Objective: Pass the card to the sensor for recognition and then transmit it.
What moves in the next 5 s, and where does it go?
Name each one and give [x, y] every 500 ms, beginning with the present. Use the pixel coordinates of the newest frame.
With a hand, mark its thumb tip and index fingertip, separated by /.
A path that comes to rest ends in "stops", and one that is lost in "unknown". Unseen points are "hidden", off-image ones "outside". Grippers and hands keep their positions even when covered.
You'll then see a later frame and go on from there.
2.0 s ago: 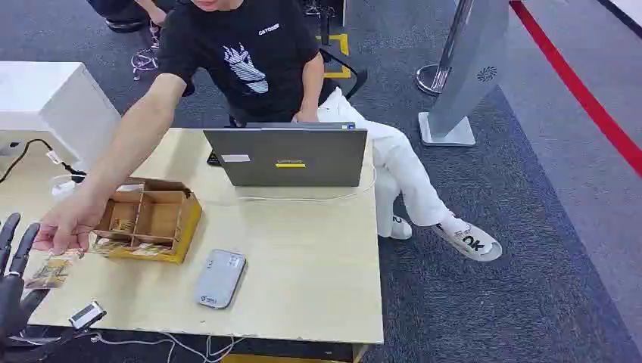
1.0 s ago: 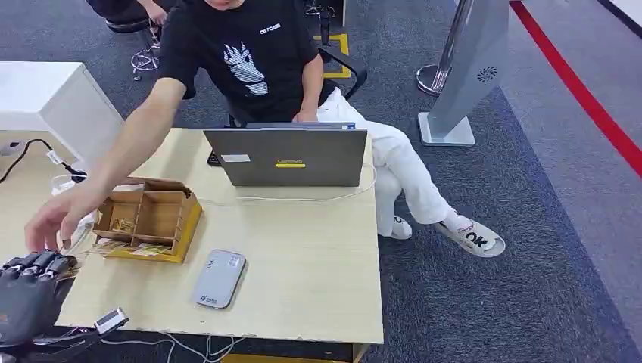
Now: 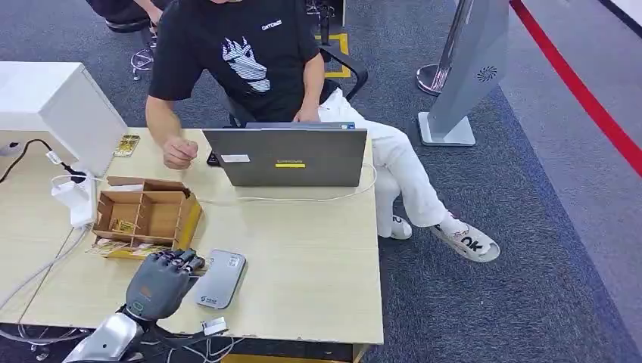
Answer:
yellow printed card: [196, 268] [210, 282] [183, 232] [145, 179] [186, 174] [204, 181] stops
five-fingered robot hand: [198, 276]/[202, 262] [211, 289]/[216, 277] [186, 240]/[189, 227] [148, 192]/[150, 175] [174, 241]/[184, 201] [189, 289]/[205, 246] [177, 285]/[190, 249] [160, 269]/[169, 242] [143, 254]/[147, 235] [147, 252]/[152, 224] [158, 257]/[164, 210]
human hand (person's right) on the left: [194, 149]/[190, 159] [195, 155]/[193, 165] [160, 152]/[149, 165] [136, 157]/[119, 161] [182, 171]/[174, 176] [196, 175]/[194, 181] [183, 176]/[177, 182] [165, 176]/[155, 183] [148, 176]/[133, 184] stops

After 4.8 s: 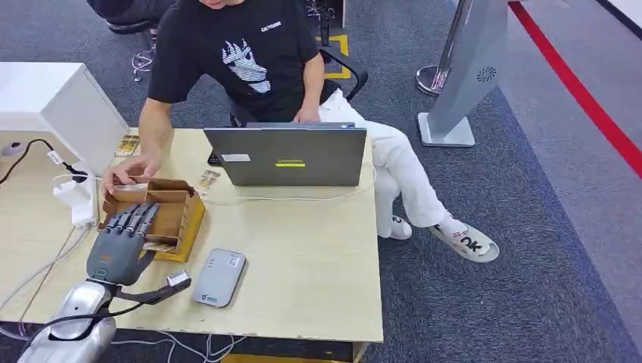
yellow printed card: [155, 248] [155, 248] [156, 248] [156, 250] [151, 272] [146, 290] stops
yellow printed card: hidden [112, 246] [112, 246] [114, 247] [116, 247] [117, 248] hidden hidden hidden [123, 255] [117, 214]
yellow cardboard box with compartments: [150, 220] [150, 220] [150, 220] [152, 220] [154, 219] [156, 218] [163, 216] [166, 218] [164, 224] stops
five-fingered robot hand: [154, 251]/[157, 205] [164, 267]/[174, 218] [167, 272]/[179, 223] [171, 263]/[179, 238] [173, 241]/[180, 220] [176, 226]/[182, 207] [174, 247]/[178, 210] [146, 268]/[149, 221] [136, 266]/[138, 225] [126, 263]/[126, 236] [117, 222]/[118, 207]
human hand (person's right) on the left: [146, 175]/[131, 183] [146, 175]/[131, 183] [146, 175]/[131, 183] [147, 175]/[132, 183] [148, 175]/[134, 183] [149, 175]/[135, 183] [155, 173]/[142, 183] [159, 174]/[144, 185] [156, 179]/[141, 190] stops

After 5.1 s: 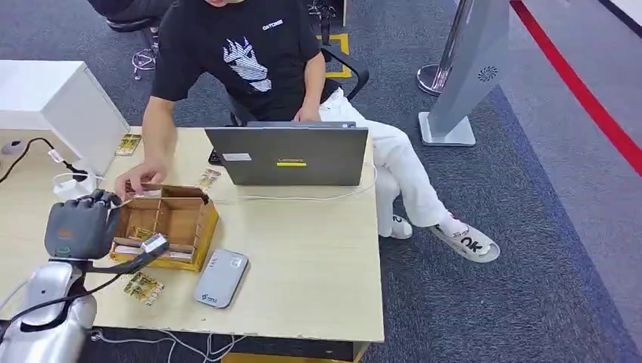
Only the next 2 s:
yellow printed card: [142, 289] [142, 289] [131, 300] [120, 310] [109, 321]
yellow printed card: [115, 205] [120, 139] [114, 187] [108, 235] [101, 283]
five-fingered robot hand: [115, 213]/[116, 199] [112, 148]/[110, 134] outside outside outside
human hand (person's right) on the left: [155, 181]/[139, 193] [117, 137]/[102, 130] [119, 196]/[102, 200] [120, 254]/[102, 269] [121, 313]/[102, 339]

